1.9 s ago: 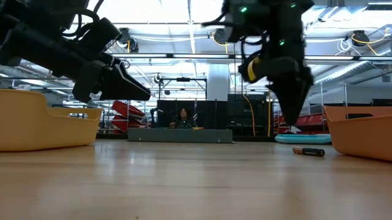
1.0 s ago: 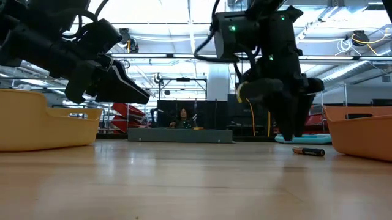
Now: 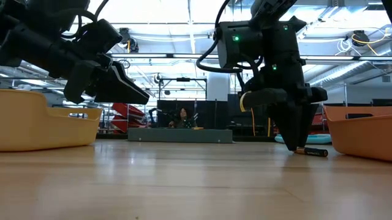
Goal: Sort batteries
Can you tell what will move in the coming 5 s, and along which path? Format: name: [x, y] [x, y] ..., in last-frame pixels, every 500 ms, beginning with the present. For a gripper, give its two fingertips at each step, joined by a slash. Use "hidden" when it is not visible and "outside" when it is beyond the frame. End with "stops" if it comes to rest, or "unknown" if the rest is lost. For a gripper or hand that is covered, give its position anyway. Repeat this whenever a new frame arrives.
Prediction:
black and copper battery: [312, 152] [312, 152] [305, 152] [302, 152] [308, 152] [315, 152] [323, 152] [330, 151] stops
black and copper battery: [307, 151] [307, 151] [307, 134] [312, 100] [371, 97] hidden hidden hidden hidden hidden hidden
robot's right gripper: [295, 151]/[302, 148] [298, 165]/[304, 163] [287, 154]/[287, 154] [298, 102]/[298, 102] [357, 99]/[357, 99] [377, 124]/[382, 123] [330, 97]/[335, 98] [295, 127]/[302, 125] [310, 134]/[316, 133] [328, 147]/[331, 146] [326, 161]/[327, 160]

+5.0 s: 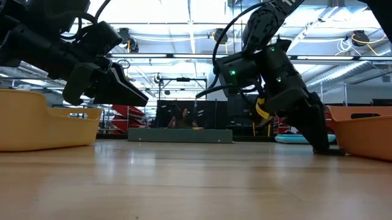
black and copper battery: [330, 152] [284, 131] hidden hidden hidden hidden hidden hidden hidden hidden hidden
robot's left gripper: [147, 100]/[146, 103] [147, 100]/[146, 103] [145, 105]/[143, 108] [148, 74]/[146, 73] [115, 30]/[112, 23] [97, 30]/[96, 28] [92, 30]/[92, 29] [87, 45]/[86, 43] [89, 47]/[88, 46] [91, 51]/[90, 49] [91, 51]/[90, 49]
robot's right gripper: [326, 161]/[327, 160] [279, 133]/[279, 133] [339, 95]/[339, 95] outside [315, 67]/[318, 69] [312, 68]/[312, 68] [307, 45]/[307, 45] [305, 14]/[305, 14] [304, 9]/[304, 9] [289, 48]/[289, 48] [288, 69]/[288, 69]

